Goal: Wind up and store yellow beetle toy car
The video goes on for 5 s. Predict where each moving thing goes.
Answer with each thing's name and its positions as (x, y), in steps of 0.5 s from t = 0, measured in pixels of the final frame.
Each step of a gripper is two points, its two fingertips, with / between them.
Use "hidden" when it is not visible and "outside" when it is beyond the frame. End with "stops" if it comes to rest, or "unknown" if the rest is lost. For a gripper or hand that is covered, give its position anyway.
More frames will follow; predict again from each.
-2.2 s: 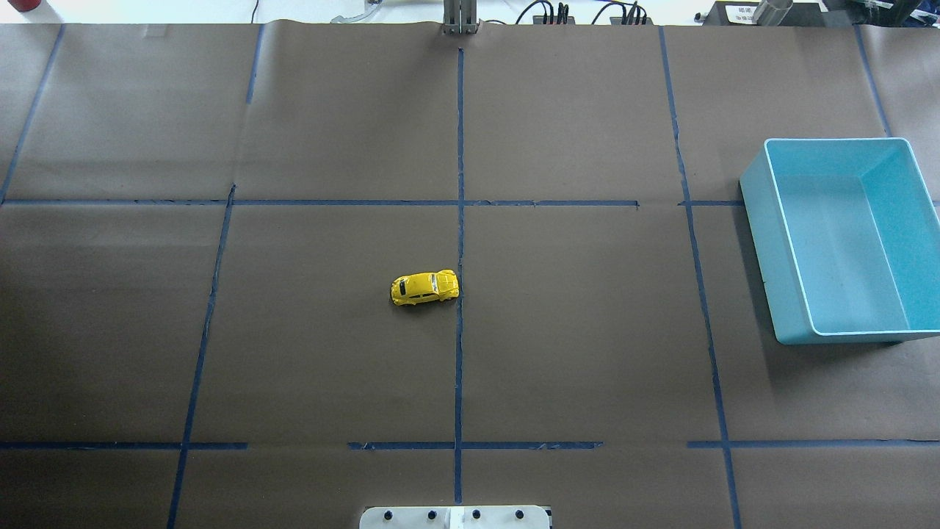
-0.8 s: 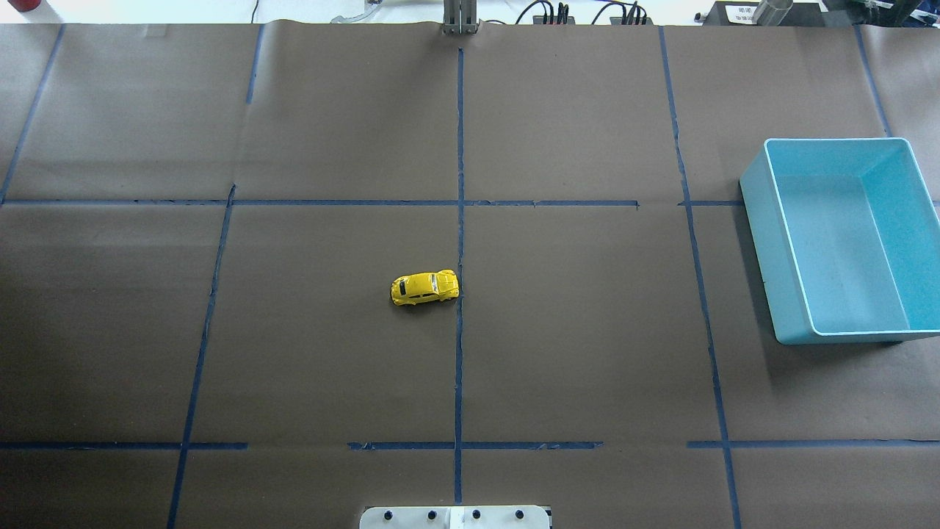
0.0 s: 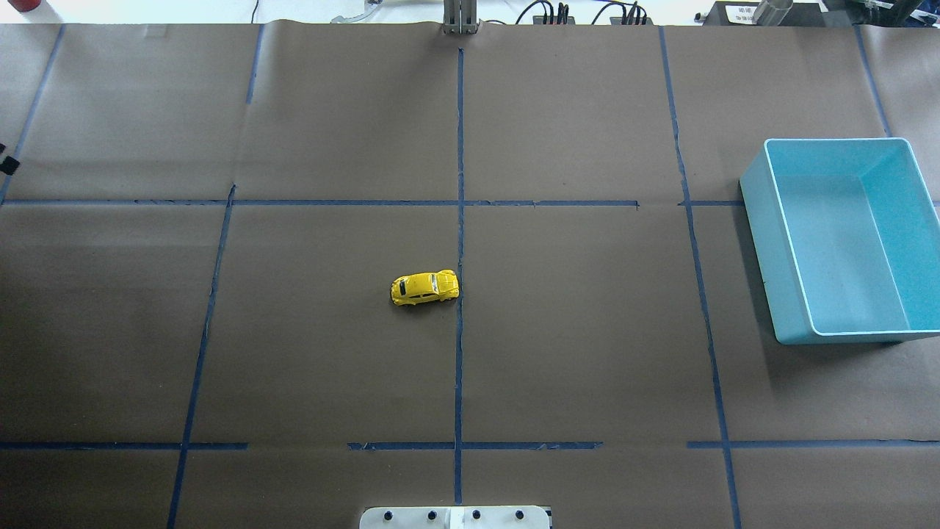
yellow beetle toy car: (425, 288) (425, 288) (425, 288) (425, 288) hidden hidden hidden hidden hidden hidden (454, 272)
robot's left gripper: outside/(15, 169) (151, 150)/(187, 181) (299, 187)/(326, 228) (431, 210)/(455, 254) (460, 216)/(475, 264) (445, 229)/(447, 279) (435, 245)/(440, 294) (436, 248)/(445, 297) (439, 260)/(447, 309) (441, 275)/(446, 305) (469, 264)/(472, 292)

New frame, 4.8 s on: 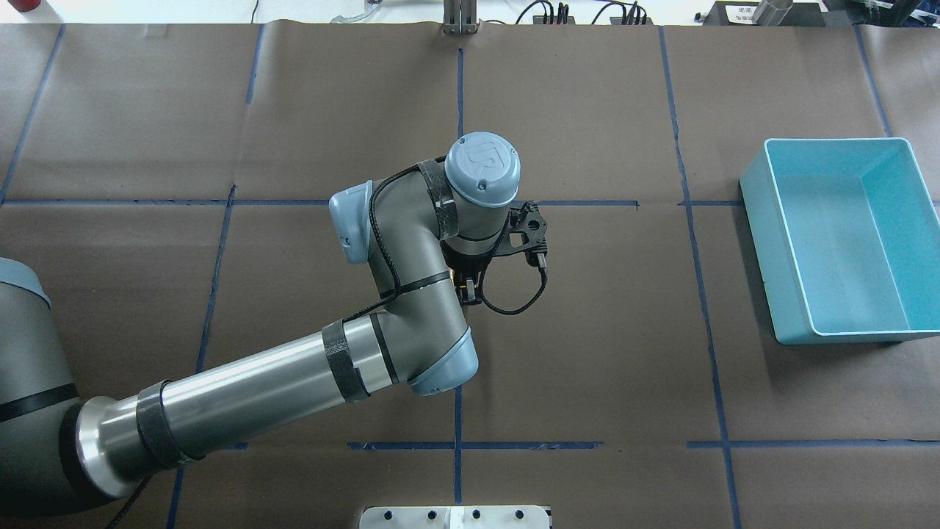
yellow beetle toy car: (444, 278) (476, 262) (475, 261) (474, 260) (473, 259) (474, 258) (472, 256) (458, 254) (444, 257) (424, 261) (409, 264)
robot's left gripper: (457, 270)/(461, 298) (488, 249)/(491, 277) (497, 242)/(499, 270) (489, 241)/(492, 268) (487, 245)/(490, 272) (489, 245)/(492, 271) (486, 243)/(489, 269) (474, 242)/(477, 268) (460, 246)/(462, 271) (443, 251)/(444, 277) (425, 255)/(427, 280)

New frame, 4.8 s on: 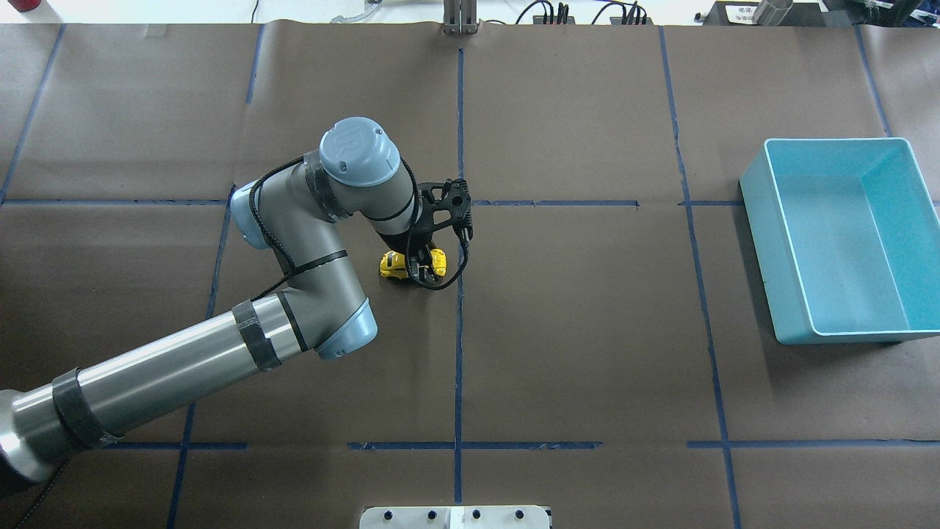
yellow beetle toy car: (413, 263) (401, 266) (479, 266) (660, 264) (720, 264) stops
robot's left gripper: (431, 253)/(433, 279) (418, 254)/(419, 283) (415, 243)/(416, 290) (409, 241)/(411, 288) (349, 187)/(357, 232) (231, 130)/(249, 172) (58, 115)/(88, 149) outside outside outside outside
robot's right gripper: outside outside outside outside outside outside outside outside (891, 233)/(895, 176) (810, 217)/(805, 161) (757, 254)/(748, 201)

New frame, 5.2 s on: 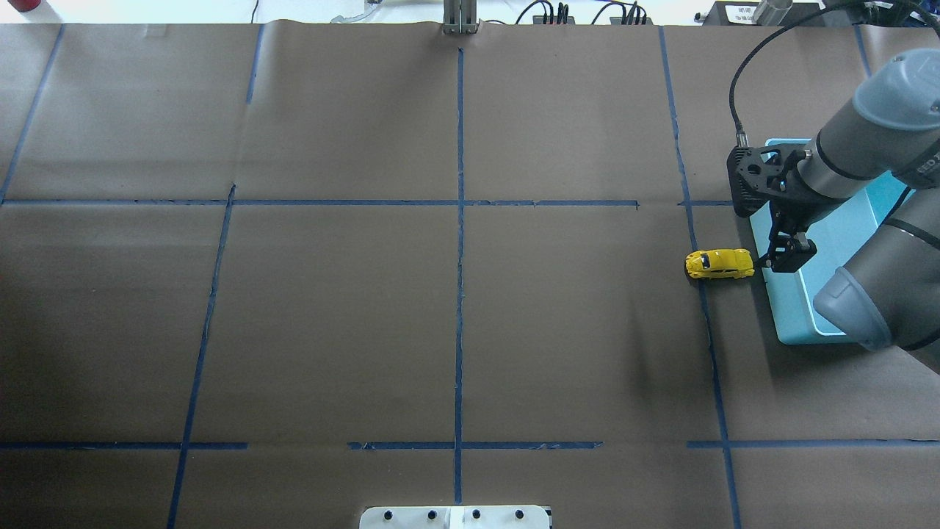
yellow beetle toy car: (720, 264) (720, 264) (720, 264) (720, 264) (720, 264) (720, 264) (714, 262) (745, 228) (856, 212) (918, 213) (869, 235)
robot's right gripper: (756, 265)/(747, 213) (753, 282)/(743, 231) (740, 290)/(730, 240) (729, 290)/(719, 241) (725, 286)/(715, 238) (727, 288)/(717, 245) (721, 274)/(714, 250) (758, 244)/(752, 216) (874, 228)/(864, 198) (928, 231)/(919, 204) (875, 254)/(868, 228)

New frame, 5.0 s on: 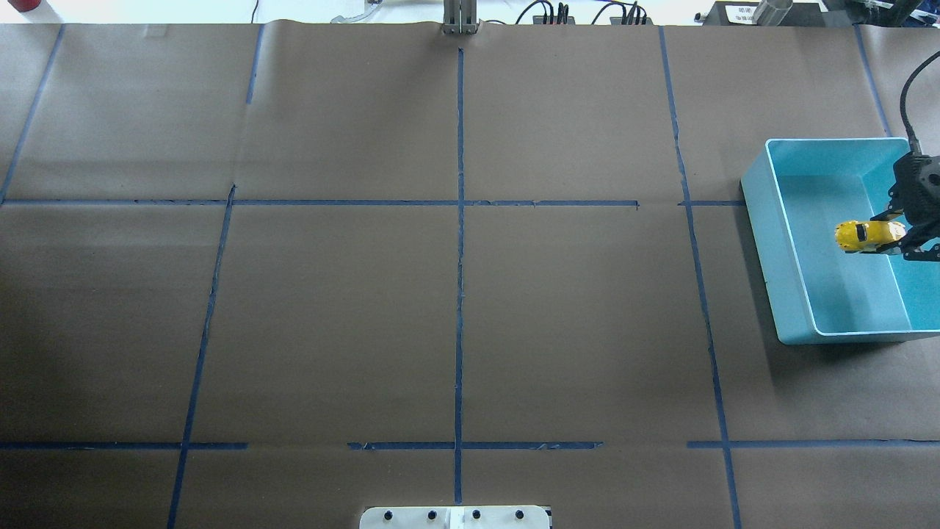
yellow beetle toy car: (869, 235) (836, 263) (834, 266) (831, 259) (827, 253) stops
robot's right gripper: (875, 254)/(868, 228) (843, 279)/(835, 255) (841, 282)/(833, 258) (838, 274)/(830, 251) (832, 267)/(824, 244) (844, 271)/(829, 225) (900, 227)/(894, 174) outside outside outside outside

